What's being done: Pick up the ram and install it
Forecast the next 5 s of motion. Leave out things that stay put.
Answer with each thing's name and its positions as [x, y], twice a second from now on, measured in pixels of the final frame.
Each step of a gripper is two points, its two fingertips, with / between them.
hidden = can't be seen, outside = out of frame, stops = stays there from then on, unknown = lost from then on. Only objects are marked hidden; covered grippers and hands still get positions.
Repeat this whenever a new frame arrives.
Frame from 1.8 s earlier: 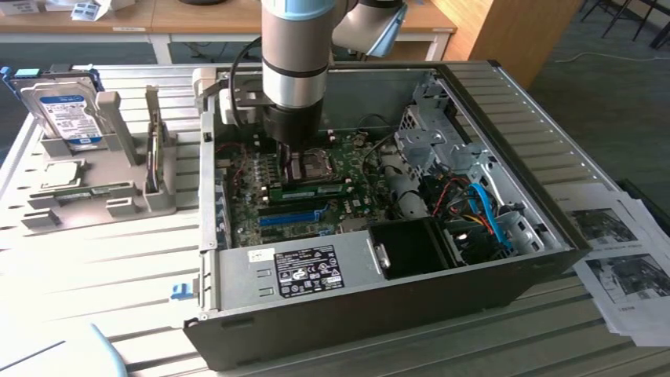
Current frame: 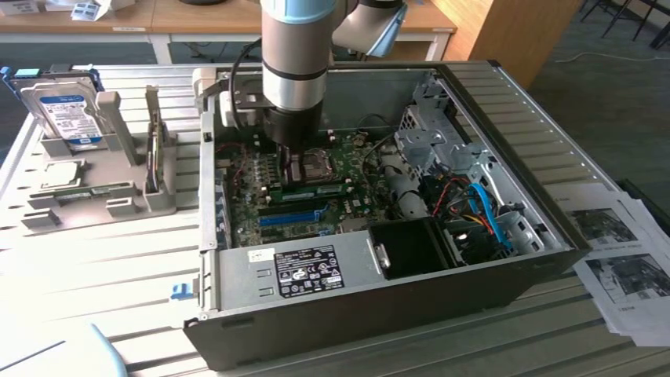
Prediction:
black robot gripper: [290, 192]/[290, 188] [290, 188]/[290, 185] [290, 184]/[290, 181] [293, 183]/[293, 180] [295, 182]/[295, 179] [298, 181]/[298, 177] [301, 179]/[301, 176] [305, 179]/[305, 176] [310, 179]/[310, 176] [315, 178]/[315, 175] [317, 177]/[317, 174]

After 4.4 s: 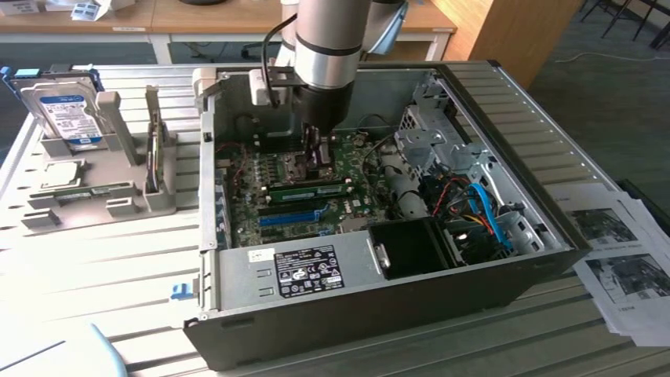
black robot gripper: [313, 178]/[313, 175] [317, 177]/[317, 174] [318, 176]/[318, 172] [318, 174]/[318, 171] [318, 170]/[318, 167] [319, 166]/[319, 163] [319, 162]/[319, 159] [320, 159]/[320, 156] [320, 156]/[320, 153] [320, 153]/[320, 150] [321, 150]/[321, 147]

